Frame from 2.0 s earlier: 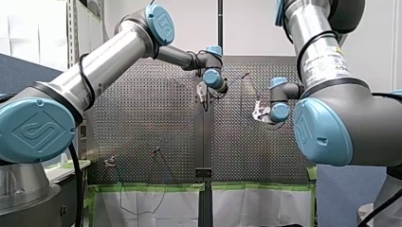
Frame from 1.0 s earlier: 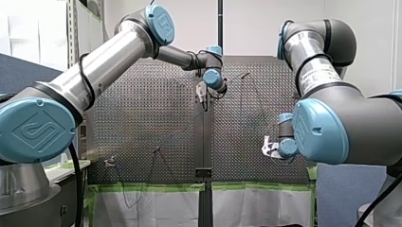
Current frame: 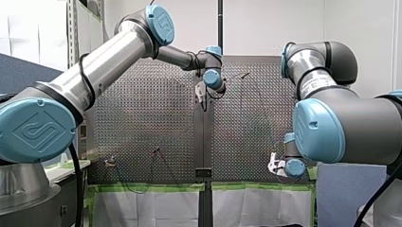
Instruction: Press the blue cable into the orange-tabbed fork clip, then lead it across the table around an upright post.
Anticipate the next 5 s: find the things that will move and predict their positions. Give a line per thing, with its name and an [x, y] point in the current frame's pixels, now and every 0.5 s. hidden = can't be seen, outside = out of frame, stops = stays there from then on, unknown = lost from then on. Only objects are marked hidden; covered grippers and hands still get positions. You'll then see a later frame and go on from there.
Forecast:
robot's left gripper: [222, 88] [222, 89] [224, 93] [223, 94] [224, 97] [221, 98] [218, 94] [218, 92] [222, 79] [230, 68] [237, 57]
robot's right gripper: [290, 171] [291, 179] stops

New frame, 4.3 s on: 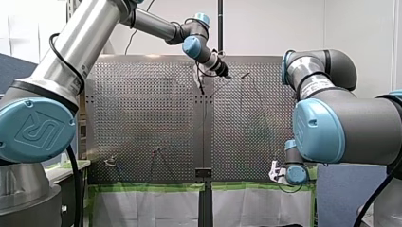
robot's left gripper: [227, 74] [233, 57] [242, 63] [236, 69] [231, 73] [229, 74] [229, 74] [226, 72] [218, 60] [206, 48] [199, 36]

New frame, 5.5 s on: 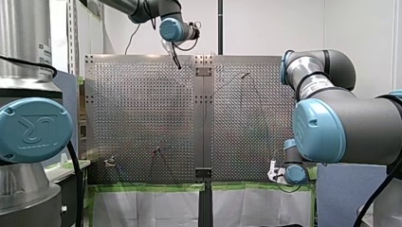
robot's left gripper: [195, 31] [194, 43] [192, 66] [188, 85] [181, 108] [180, 119] [180, 126] [183, 130] [182, 129] [177, 134] [176, 134]
robot's right gripper: [290, 180] [289, 180] [288, 180] [287, 180] [287, 180] [287, 180] [285, 178] [283, 175] [282, 167] stops

